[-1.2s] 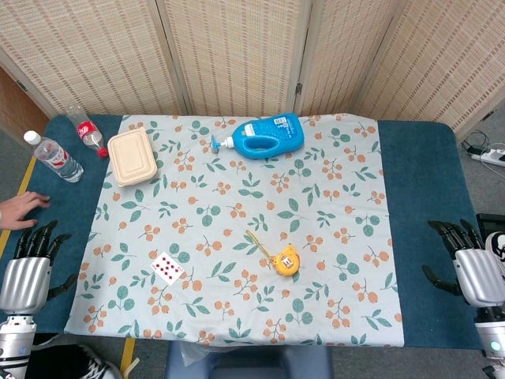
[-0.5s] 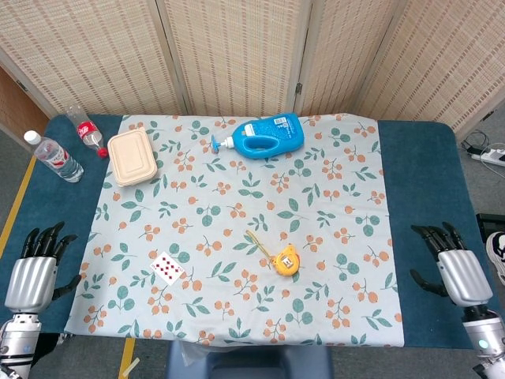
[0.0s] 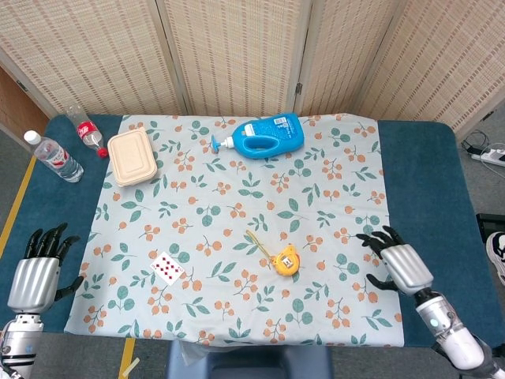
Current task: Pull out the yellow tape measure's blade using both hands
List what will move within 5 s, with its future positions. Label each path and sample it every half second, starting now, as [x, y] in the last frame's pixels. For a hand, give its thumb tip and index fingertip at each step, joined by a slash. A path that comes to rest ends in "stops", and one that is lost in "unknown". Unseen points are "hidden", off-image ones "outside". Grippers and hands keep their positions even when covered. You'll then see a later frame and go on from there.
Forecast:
yellow tape measure: [286, 261] [286, 261] [282, 263] [274, 267] [272, 268] [273, 267] [279, 255] [281, 253] [281, 253] [284, 253] [274, 245]
left robot hand: [83, 276]/[80, 238] [83, 278]/[80, 238] [85, 277]/[83, 238] [84, 277]/[82, 238] [83, 277]/[80, 238] [84, 277]/[80, 238] [84, 278]/[81, 238] [84, 279]/[80, 239] [82, 281]/[78, 240] [84, 281]/[79, 239] [112, 263]/[111, 221]
right robot hand: [367, 275]/[356, 235] [313, 283]/[305, 244] [294, 281]/[284, 243] [270, 282]/[258, 244] [262, 282]/[250, 243] [264, 276]/[255, 238] [279, 268]/[270, 230] [283, 266]/[271, 231] [281, 268]/[269, 237] [287, 264]/[274, 240] [276, 256]/[265, 231]

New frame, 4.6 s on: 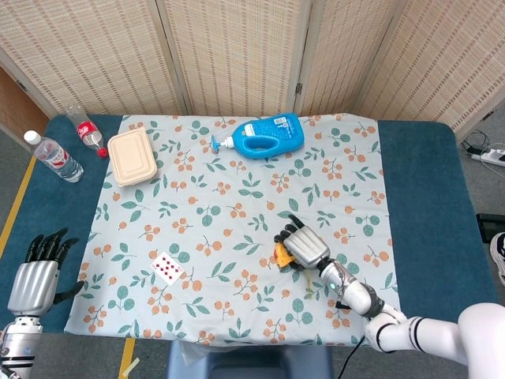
yellow tape measure: [285, 253] [272, 243] [246, 229] [226, 222] [221, 222] [220, 223] [221, 223] [222, 223] [223, 222] [225, 221] [244, 218]
left robot hand: [84, 281]/[79, 239] [119, 259]/[119, 216] [167, 242]/[171, 195] [202, 237]/[210, 189] [216, 236]/[227, 191] [218, 235]/[228, 190] [216, 233]/[225, 196] [215, 228]/[221, 204] [213, 224]/[216, 215] [205, 219]/[208, 216] [176, 205]/[179, 203]
right robot hand: [289, 263]/[275, 240] [272, 254]/[263, 229] [245, 242]/[240, 215] [224, 234]/[222, 206] [218, 234]/[217, 206] [218, 236]/[217, 207] [218, 236]/[218, 208] [217, 235]/[218, 208] [217, 234]/[218, 207] [222, 233]/[222, 206] [242, 230]/[242, 203]

